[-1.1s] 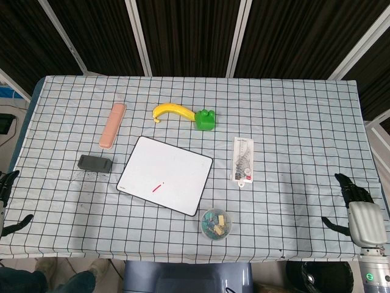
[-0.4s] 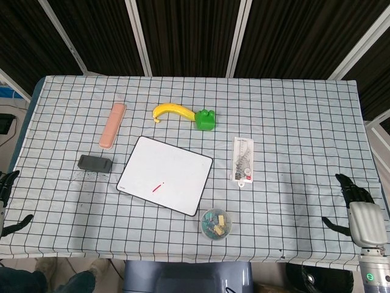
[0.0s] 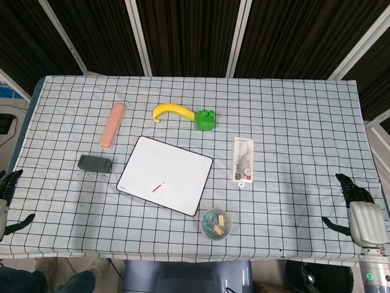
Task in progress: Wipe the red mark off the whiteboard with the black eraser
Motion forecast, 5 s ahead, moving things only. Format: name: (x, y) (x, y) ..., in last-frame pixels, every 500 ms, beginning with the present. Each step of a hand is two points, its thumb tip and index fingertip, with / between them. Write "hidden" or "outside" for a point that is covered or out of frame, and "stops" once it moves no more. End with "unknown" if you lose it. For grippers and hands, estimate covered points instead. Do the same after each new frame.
black eraser: (95, 164) (95, 164) (95, 164) (95, 164) (95, 164) (95, 164) (95, 163) (94, 163) (110, 166) (139, 172) (162, 177)
left hand: (34, 214)/(23, 170) (60, 198)/(62, 154) (79, 181)/(87, 141) (87, 172)/(98, 139) (93, 173)/(103, 147) (95, 173)/(103, 150) (95, 172)/(102, 152) (95, 172)/(101, 153) (110, 175)/(117, 157) (136, 180)/(147, 164) (157, 185)/(172, 169)

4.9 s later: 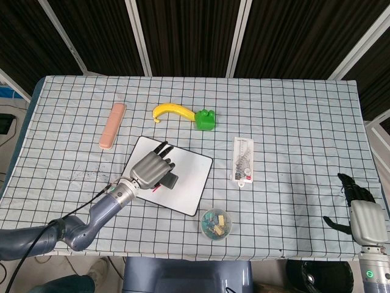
black eraser: (161, 176) (165, 180) (163, 183) (158, 188) (154, 189) (161, 181) (155, 182) (131, 181) (112, 169) (100, 170) (95, 170)
left hand: (156, 184)/(171, 168) (161, 188)/(175, 172) (158, 191)/(173, 176) (153, 196)/(169, 181) (149, 196)/(166, 181) (156, 189)/(172, 174) (150, 190)/(166, 174) (128, 189)/(143, 173) (111, 178)/(121, 161) (99, 179)/(108, 162) (91, 181)/(107, 155)

